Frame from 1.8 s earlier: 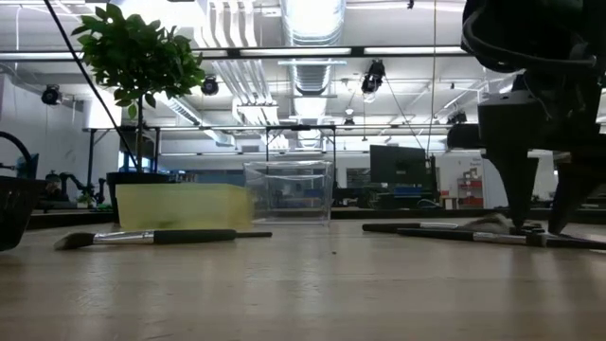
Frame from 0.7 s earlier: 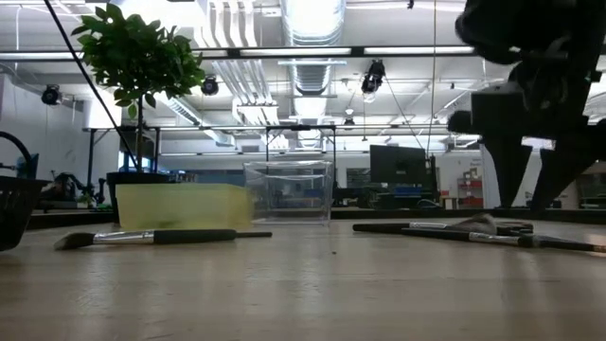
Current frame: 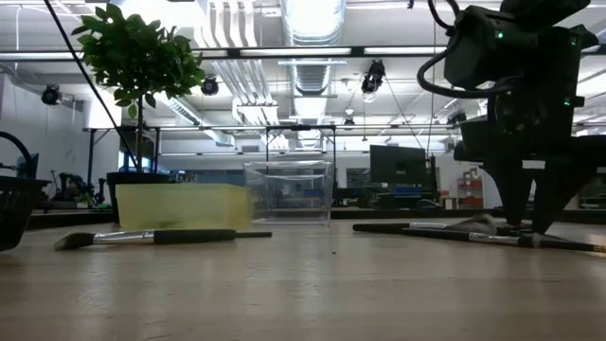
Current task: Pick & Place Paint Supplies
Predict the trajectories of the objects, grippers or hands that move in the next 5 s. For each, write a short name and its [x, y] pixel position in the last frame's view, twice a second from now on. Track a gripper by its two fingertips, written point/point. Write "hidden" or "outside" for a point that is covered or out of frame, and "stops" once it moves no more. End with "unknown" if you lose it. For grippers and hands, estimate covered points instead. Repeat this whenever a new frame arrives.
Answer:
scissors with red and black handles: [506, 227] [511, 228] [524, 197] [461, 81] [383, 37] [370, 36] [368, 34] [367, 36] [363, 38] [357, 40] [353, 46]
long thin paintbrush with copper ferrule: [557, 243] [544, 252] stops
small round brush with silver ferrule: [469, 237] [454, 238] stops
robot's left gripper: outside outside outside outside [280, 8]/outside [328, 34]/[344, 9] [349, 63]/[367, 42] [329, 43]/[344, 21] [341, 54]/[355, 28] [355, 64]/[370, 48] [362, 59]/[364, 57]
robot's right gripper: [543, 242]/[520, 236] [547, 251]/[543, 250] [546, 206]/[544, 206] [466, 97]/[465, 96] [413, 43]/[413, 41] [399, 41]/[399, 39] [397, 42]/[397, 41] [396, 43]/[396, 42] [395, 44]/[395, 43] [391, 43]/[391, 42] [392, 46]/[393, 30]

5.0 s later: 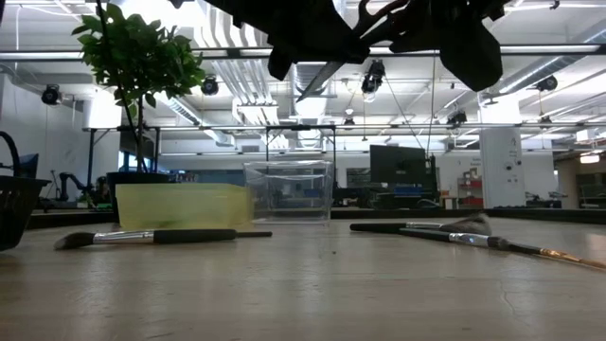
scissors with red and black handles: [353, 46] [329, 68] [232, 78] [214, 140] [208, 157] hidden hidden hidden hidden hidden hidden
robot's left gripper: [362, 59]/[364, 57] [325, 82]/[327, 81] [232, 88]/[234, 88] [214, 148]/[216, 149] [206, 167]/[208, 167] [205, 165]/[212, 167] [242, 130]/[249, 126] outside outside outside outside
robot's right gripper: [392, 46]/[393, 30] [415, 6]/outside outside outside [440, 4]/outside [440, 4]/outside [443, 27]/[439, 17] [431, 98]/[428, 94] [453, 169]/[449, 165] [471, 197]/[470, 198] [478, 220]/[474, 221]

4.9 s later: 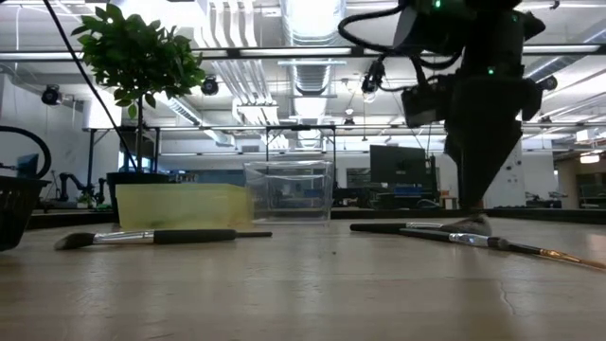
wide fluffy brush: [421, 226] [412, 225] [373, 168] [305, 83] [299, 127] [301, 172] [306, 217] stops
robot's right gripper: [467, 205]/[465, 209] [466, 242]/[463, 242] [438, 189]/[438, 189] [326, 89]/[326, 90] [310, 135]/[310, 135] [311, 144]/[311, 144] [307, 137]/[315, 143] [367, 95]/[374, 103] [507, 125]/[507, 140] [523, 144]/[547, 164] [588, 200]/outside

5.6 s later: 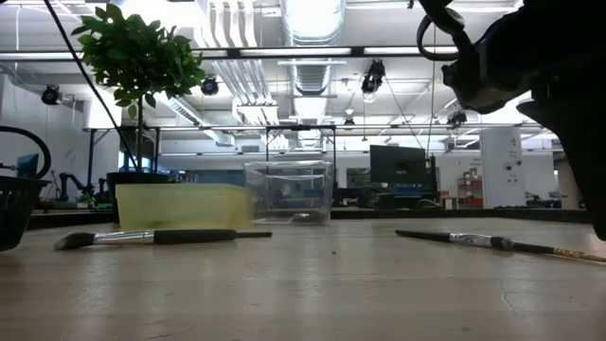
long thin paintbrush with copper ferrule: [547, 250] [547, 250] [547, 250] [539, 250] [484, 220] [407, 166] [367, 140] [330, 170] [279, 230] [275, 234] [275, 234]
small round brush with silver ferrule: [455, 239] [455, 239] [455, 239] [437, 240] [384, 244] [350, 247] [358, 246] stops
robot's right gripper: outside outside outside outside [579, 198]/[579, 198] [435, 110]/[435, 110] [383, 67]/[384, 67] [334, 59]/[334, 59] [317, 82]/[318, 82] [278, 107]/[279, 107] [220, 176]/[225, 180]

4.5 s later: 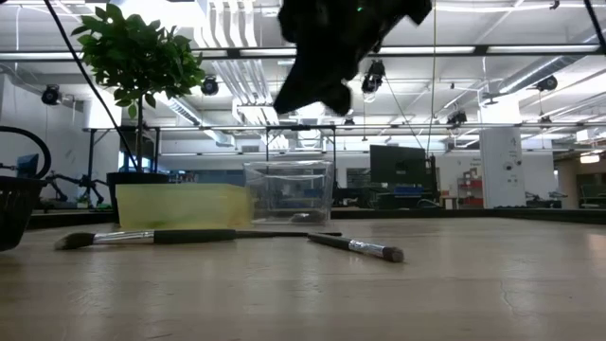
long thin paintbrush with copper ferrule: [275, 234] [275, 234] [275, 234] [275, 234] [275, 233] [276, 232] [277, 202] [259, 90] [288, 98] [303, 136] [309, 162]
robot's right gripper: [278, 107]/[279, 107] [220, 176]/[225, 180] [205, 172]/[208, 172] [211, 203]/[214, 203] [212, 244]/[220, 241] [223, 249]/[224, 248] [223, 193]/[223, 193] [234, 69]/[235, 69] [262, 75]/[262, 75] [283, 112]/[283, 113] [295, 135]/[295, 135]

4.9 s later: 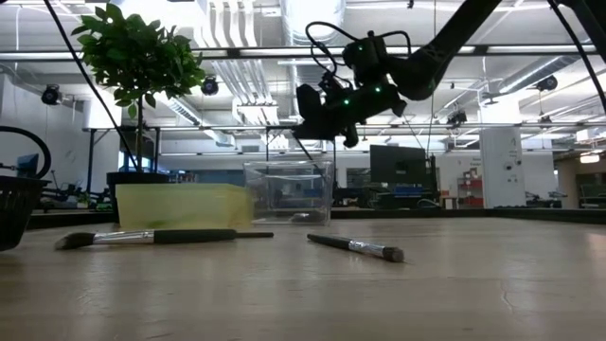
long thin paintbrush with copper ferrule: [310, 158] [306, 176] [303, 193] [299, 210] stops
small round brush with silver ferrule: [357, 246] [357, 246] [357, 246] [357, 246] [357, 246] [357, 246] [357, 246] [344, 246] [340, 246] [351, 186] [377, 208]
robot's right gripper: [294, 133]/[295, 133] [293, 137]/[295, 139] [293, 134]/[303, 142] [365, 87]/[374, 110] [341, 187]/[362, 202] [359, 261]/[387, 251] [385, 270]/[409, 263] [396, 271]/[397, 270] [394, 267]/[395, 267] [385, 123]/[386, 123] [356, 73]/[357, 73]

